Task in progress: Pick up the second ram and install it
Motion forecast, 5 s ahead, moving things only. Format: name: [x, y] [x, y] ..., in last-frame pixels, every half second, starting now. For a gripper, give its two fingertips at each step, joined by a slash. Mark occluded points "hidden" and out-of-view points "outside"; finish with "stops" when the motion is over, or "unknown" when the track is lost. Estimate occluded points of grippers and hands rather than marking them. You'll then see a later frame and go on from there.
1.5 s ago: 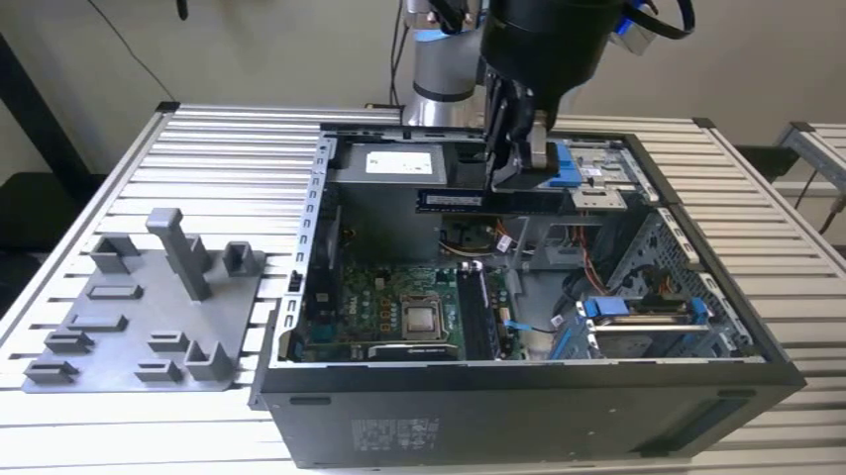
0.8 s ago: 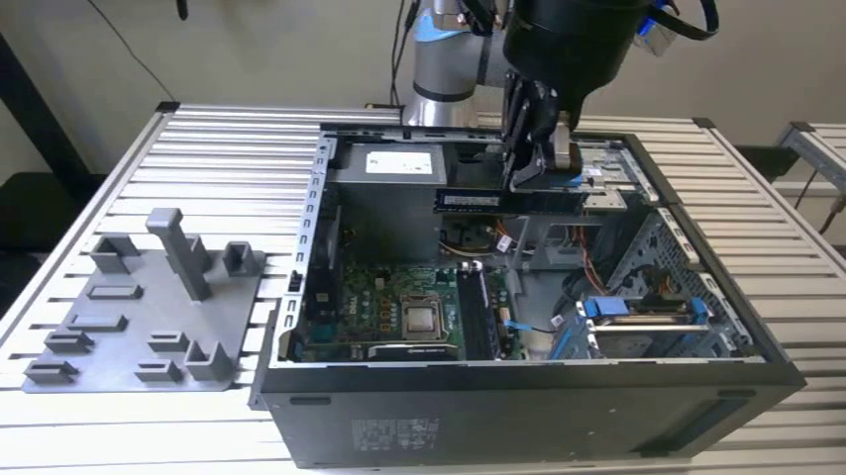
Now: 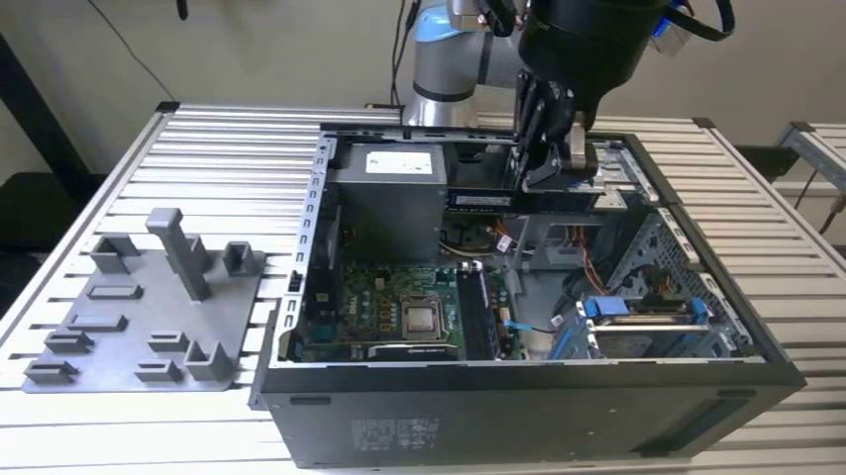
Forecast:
black RAM stick: [524, 202] [520, 193] [517, 185] [514, 177] stops
gripper: [521, 199]/[522, 202] [521, 197]/[522, 201] [517, 187]/[518, 190] [512, 174]/[513, 177] [509, 167]/[510, 169] stops

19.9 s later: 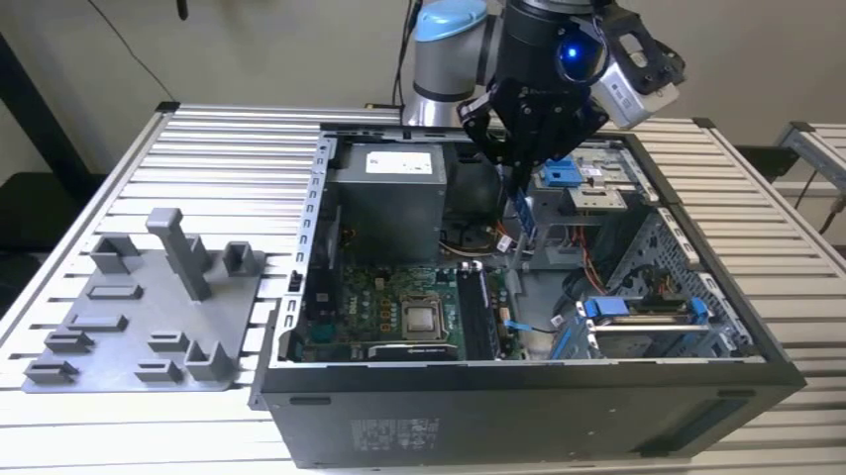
black RAM stick: [517, 198] [516, 204] [516, 209] [516, 214] [515, 216] [514, 218] [514, 218] [514, 220] [514, 225] [513, 231] [512, 237]
gripper: [517, 188]/[513, 188] [517, 191]/[513, 191] [516, 196]/[512, 197] [516, 202]/[512, 202] [516, 205]/[512, 205] [515, 207]/[511, 207] [515, 207]/[511, 207] [515, 207]/[511, 207] [514, 210]/[510, 210] [513, 214]/[509, 215] [512, 219]/[508, 219]

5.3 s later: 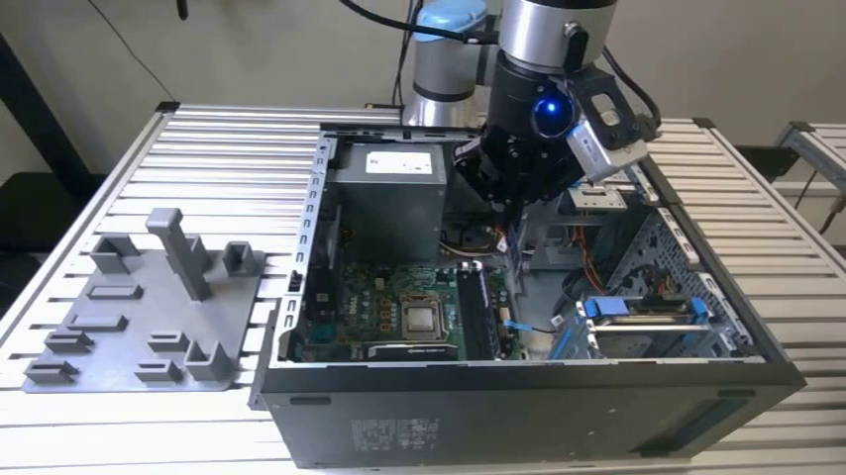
black RAM stick: [512, 241] [512, 242] [512, 242] [511, 243] [510, 247] [508, 253] [506, 258] [503, 262] stops
gripper: [511, 222]/[507, 222] [511, 225]/[507, 225] [511, 225]/[507, 225] [511, 226]/[507, 226] [510, 228]/[506, 228] [509, 233]/[505, 233] [506, 238]/[503, 238] [505, 241]/[501, 241] stops

